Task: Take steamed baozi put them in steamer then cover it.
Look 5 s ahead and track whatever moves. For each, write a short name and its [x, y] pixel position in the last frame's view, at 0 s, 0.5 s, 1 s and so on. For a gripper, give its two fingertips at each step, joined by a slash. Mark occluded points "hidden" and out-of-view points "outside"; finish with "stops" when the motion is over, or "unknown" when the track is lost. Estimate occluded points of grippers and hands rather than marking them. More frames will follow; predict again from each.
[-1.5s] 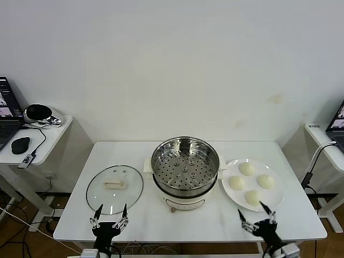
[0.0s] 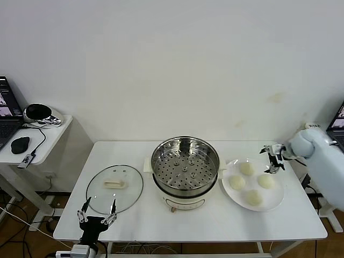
white baozi: [247, 168] [246, 168] [246, 168] [245, 166] [247, 158] [237, 137] [202, 132] [185, 147] [185, 151] [182, 153] [182, 153]
robot's left gripper: [92, 196]/[116, 199] [90, 197]/[114, 199] [90, 197]/[114, 199] [90, 197]/[115, 199] [90, 197]/[115, 200] [92, 196]/[116, 199] [88, 194]/[113, 197] [86, 194]/[112, 196] [86, 194]/[111, 196] [86, 194]/[111, 196] [84, 191]/[110, 193]
robot's right gripper: [260, 154]/[264, 171] [248, 159]/[253, 175] [246, 159]/[250, 174] [247, 161]/[251, 173] [249, 156]/[251, 166] [233, 128]/[237, 140] [197, 129]/[204, 140] [181, 144]/[192, 152] [180, 149]/[193, 154] [176, 147]/[193, 153] [192, 129]/[207, 143]

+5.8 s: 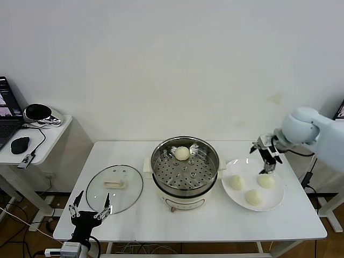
white baozi: [237, 182] [237, 182] [237, 182] [235, 180] [227, 167] [218, 153] [204, 145] [175, 157] [168, 162] [166, 165] [166, 165]
robot's right gripper: [253, 154]/[261, 174] [248, 168]/[255, 186] [240, 173]/[245, 190] [238, 174]/[242, 188] [239, 173]/[242, 184] [243, 141]/[245, 154] [204, 138]/[205, 152] [177, 151]/[177, 164] [170, 155]/[170, 170] [183, 143]/[184, 162] [234, 150]/[240, 170]

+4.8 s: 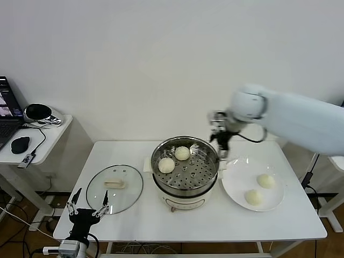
white baozi: [254, 197] [254, 197] [254, 197] [254, 197] [252, 196] [255, 182] [236, 155] [201, 151] [185, 164] [182, 176] [182, 179]
robot's left gripper: [82, 187]/[108, 189] [81, 189]/[107, 192] [78, 192]/[105, 194] [76, 192]/[103, 194] [76, 192]/[103, 194] [77, 192]/[103, 194] [78, 189]/[105, 192] [75, 189]/[102, 191] stops
robot's right gripper: [215, 143]/[219, 163] [255, 166]/[262, 186] [264, 185]/[272, 204] [256, 187]/[263, 205] [252, 189]/[256, 203] [255, 185]/[258, 196] [239, 143]/[243, 155] [192, 143]/[199, 154] [177, 168]/[188, 175] [175, 177]/[191, 182] [183, 153]/[202, 163]

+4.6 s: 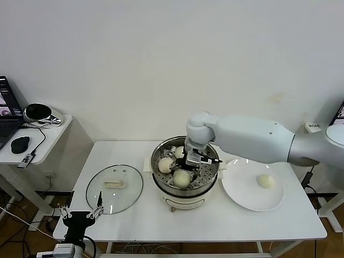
white baozi: [266, 181] [266, 181] [266, 181] [266, 181] [266, 181] [265, 181] [259, 165] [252, 145] [205, 146] [195, 158] [197, 164]
robot's right gripper: [174, 176]/[193, 181] [190, 146]/[207, 159] [246, 141]/[254, 161] [273, 162]/[278, 180] [268, 169]/[272, 187] [267, 174]/[270, 188] [269, 169]/[271, 181] [254, 139]/[256, 152] [209, 139]/[209, 153] [199, 153]/[198, 166] [201, 157]/[201, 172]

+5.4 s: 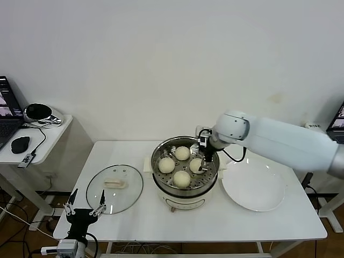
glass lid with cream handle: [114, 189] [114, 189] [114, 189] [114, 189] [114, 189] [114, 189] [114, 189] [114, 189] [110, 186] [101, 179] [102, 164]
robot's left gripper: [78, 188]/[105, 189] [78, 188]/[104, 189] [75, 188]/[102, 189] [79, 183]/[99, 192] [101, 176]/[108, 189] [109, 171]/[112, 184] [108, 165]/[111, 177] [110, 165]/[112, 173] [111, 170]/[111, 171] [100, 164]/[101, 165] [92, 141]/[93, 143]
robot's right gripper: [202, 151]/[200, 170] [207, 135]/[199, 154] [220, 131]/[202, 145] [278, 160]/[254, 163] [321, 182]/[292, 179] [334, 191]/[304, 185] [334, 195]/[304, 189] [327, 196]/[298, 191] [324, 196]/[295, 191] [317, 194]/[289, 190] [308, 194]/[281, 191]

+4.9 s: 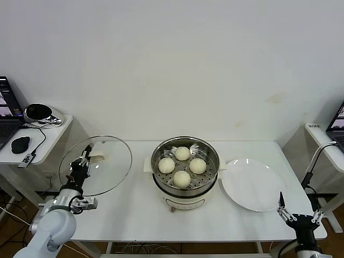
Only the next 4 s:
glass lid with cream handle: [95, 165] [128, 162] [165, 161] [174, 162] [183, 163] stops
robot's left gripper: [90, 145]/[91, 146] [122, 138]/[122, 140] [159, 137]/[160, 139] [175, 137]/[175, 138] [180, 139]/[180, 141] [183, 140]/[183, 142] [182, 139]/[183, 146] [171, 141]/[179, 158] [126, 164]/[150, 175]
robot's right gripper: [310, 194]/[282, 191] [305, 192]/[277, 190] [301, 192]/[273, 190] [297, 193]/[270, 192] [296, 194]/[269, 193] [295, 195]/[269, 194] [294, 195]/[267, 194] [289, 196]/[263, 196] [278, 200]/[253, 201]

